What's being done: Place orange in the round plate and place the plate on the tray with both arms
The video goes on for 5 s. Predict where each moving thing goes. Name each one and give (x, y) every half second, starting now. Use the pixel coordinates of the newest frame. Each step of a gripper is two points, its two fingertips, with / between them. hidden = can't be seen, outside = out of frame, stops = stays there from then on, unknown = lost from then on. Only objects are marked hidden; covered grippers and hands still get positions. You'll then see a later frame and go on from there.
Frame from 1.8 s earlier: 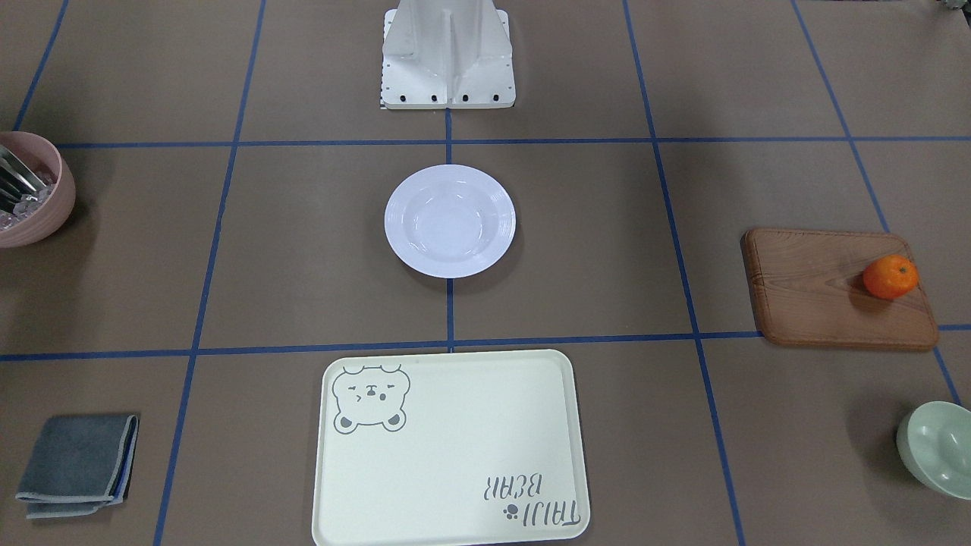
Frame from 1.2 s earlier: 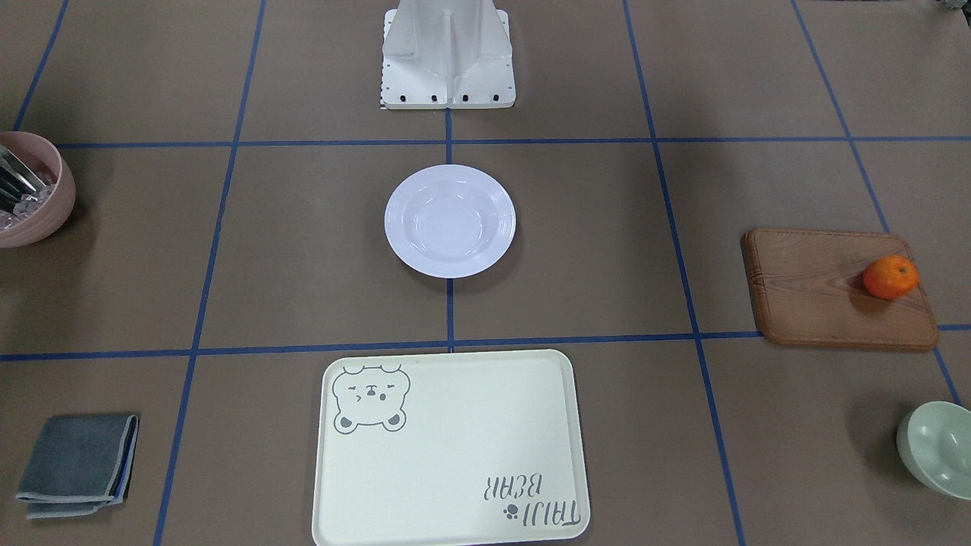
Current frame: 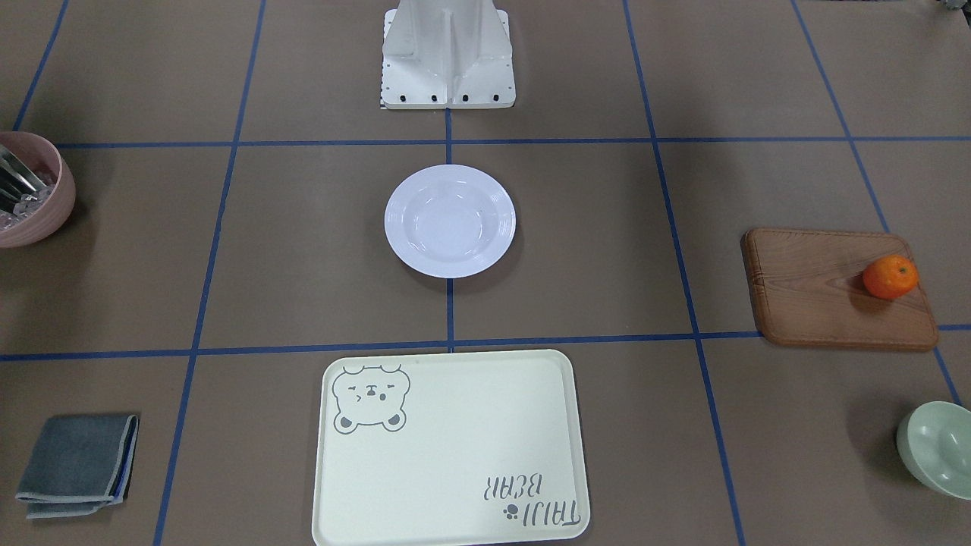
orange: (891, 276) (891, 276) (891, 276) (891, 276) (891, 276) (891, 276) (891, 276) (890, 277) (889, 279) (875, 288) (736, 276)
robot's left gripper: outside outside/(969, 176) outside/(931, 209) (955, 262)/(902, 257) (936, 275)/(884, 270) (929, 281)/(877, 277) (923, 281)/(872, 278) (916, 280)/(865, 276) (906, 280)/(859, 276) (871, 292)/(832, 291) (720, 266)/(682, 271)
robot's right gripper: outside outside outside outside outside outside outside outside outside outside (10, 219)/outside

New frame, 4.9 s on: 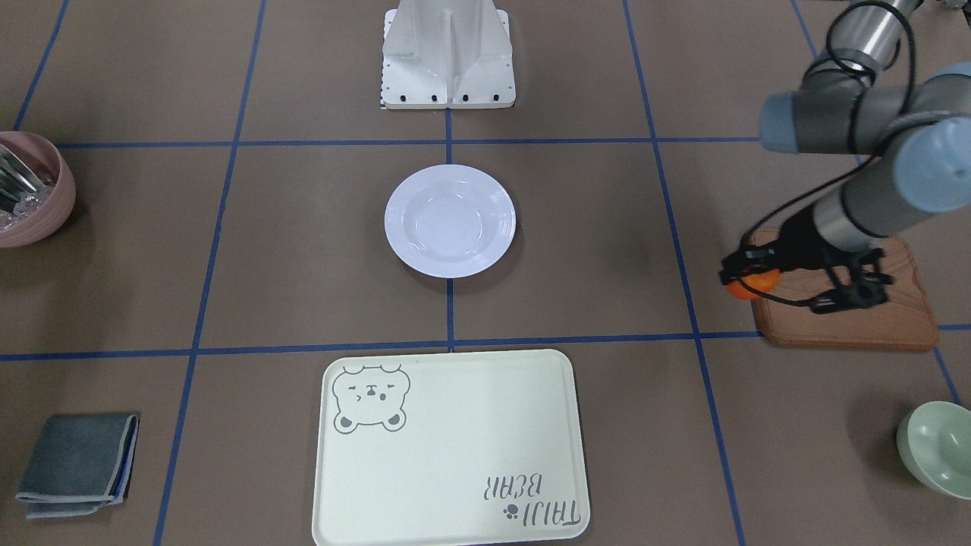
orange: (753, 279) (599, 248) (456, 220) (450, 217) (446, 215) (446, 214) (446, 213) (446, 213) (447, 214) (448, 215) (455, 223)
robot's left gripper: (744, 270)/(705, 276) (548, 232)/(509, 241) (477, 216)/(439, 223) (468, 208)/(431, 214) (478, 220)/(428, 227) (549, 221)/(498, 229) (578, 221)/(527, 230) (581, 221)/(529, 232) (582, 222)/(530, 232) (581, 218)/(529, 227) (580, 214)/(527, 223)
robot's right gripper: outside (134, 221)/(79, 246) (246, 219)/(195, 239) (316, 212)/(267, 230) (372, 200)/(325, 216) (395, 196)/(350, 208) (404, 208)/(373, 217) (401, 210)/(377, 219) (406, 211)/(384, 218) (410, 208)/(396, 213) (411, 205)/(407, 206)

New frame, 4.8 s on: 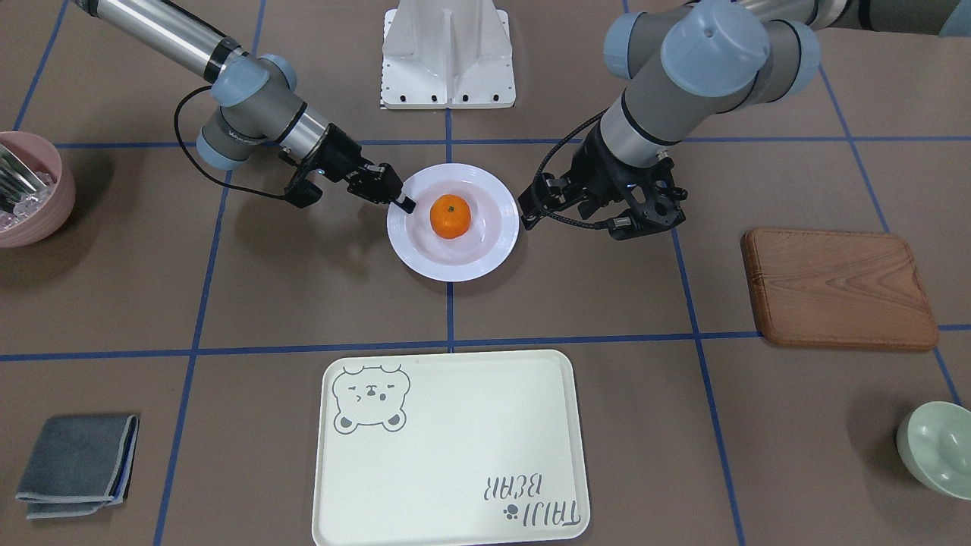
orange: (449, 215) (463, 236) (475, 261) (463, 349) (451, 437) (443, 456) (439, 464) stops
white round plate: (452, 221) (458, 232) (462, 248) (455, 332) (447, 416) (444, 436) (442, 444) stops
robot's left gripper: (580, 215)/(528, 223) (580, 213)/(528, 222) (584, 208)/(531, 216) (593, 202)/(540, 209) (594, 200)/(542, 206) (596, 201)/(545, 207) (596, 202)/(545, 209) (605, 204)/(554, 212) (664, 208)/(614, 214) (775, 213)/(724, 214) (903, 214)/(844, 208)
robot's right gripper: (409, 208)/(404, 210) (411, 204)/(409, 205) (416, 216)/(415, 216) (414, 273)/(414, 273) (417, 370)/(416, 369) (417, 399)/(415, 395) (403, 344)/(397, 336) (358, 304)/(341, 302) (156, 340)/(134, 336) outside outside

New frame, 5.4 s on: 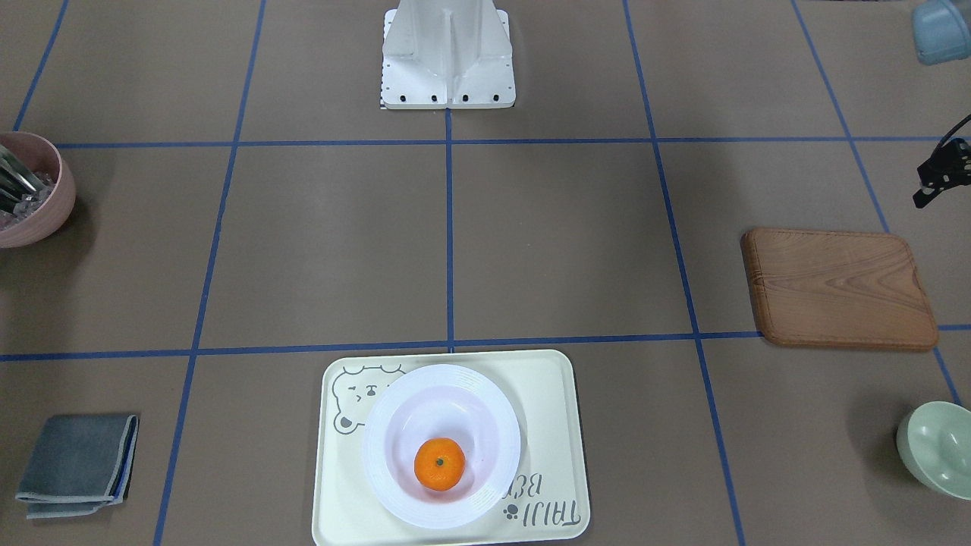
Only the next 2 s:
robot's left gripper: outside/(912, 204) outside/(936, 212) outside/(949, 204) outside/(949, 186) outside/(948, 193)

